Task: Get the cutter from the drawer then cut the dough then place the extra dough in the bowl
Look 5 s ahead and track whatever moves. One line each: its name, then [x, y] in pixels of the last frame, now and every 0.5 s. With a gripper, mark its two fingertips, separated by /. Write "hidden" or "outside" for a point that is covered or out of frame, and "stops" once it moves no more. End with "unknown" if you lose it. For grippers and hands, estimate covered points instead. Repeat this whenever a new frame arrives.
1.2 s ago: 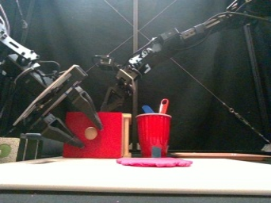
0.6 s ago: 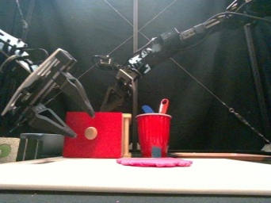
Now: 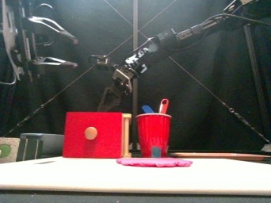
round metal cutter with handle: hidden hidden hidden hidden hidden hidden hidden hidden [95, 116] [97, 106] [117, 89]
robot's left gripper: [71, 68]/[70, 39] [74, 71]/[73, 52] [67, 77]/[66, 65] [65, 72]/[65, 60] [62, 75]/[62, 65] [62, 77]/[61, 66] [61, 80]/[59, 68] [61, 80]/[59, 69] [60, 81]/[59, 69] [59, 85]/[58, 74] [60, 85]/[59, 74]
robot's right gripper: [102, 111]/[102, 111] [99, 91]/[99, 92] [99, 85]/[102, 89] [101, 90]/[106, 94] [98, 103]/[104, 107] [97, 112]/[103, 115] [97, 119]/[101, 120] [96, 115]/[99, 116] [94, 97]/[96, 99] [95, 88]/[98, 90] [112, 69]/[114, 71]

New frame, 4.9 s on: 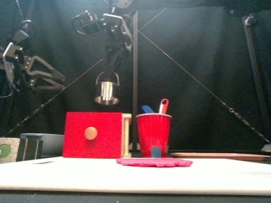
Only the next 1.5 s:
round metal cutter with handle: [107, 89] [155, 86] [208, 109] [228, 136]
robot's left gripper: [59, 85]/[58, 74] [64, 80]/[64, 69] [69, 74]/[70, 62] [71, 72]/[75, 60]
robot's right gripper: [106, 72]/[108, 74] [149, 68]/[150, 70] [201, 86]/[200, 88] [220, 108]/[217, 109]

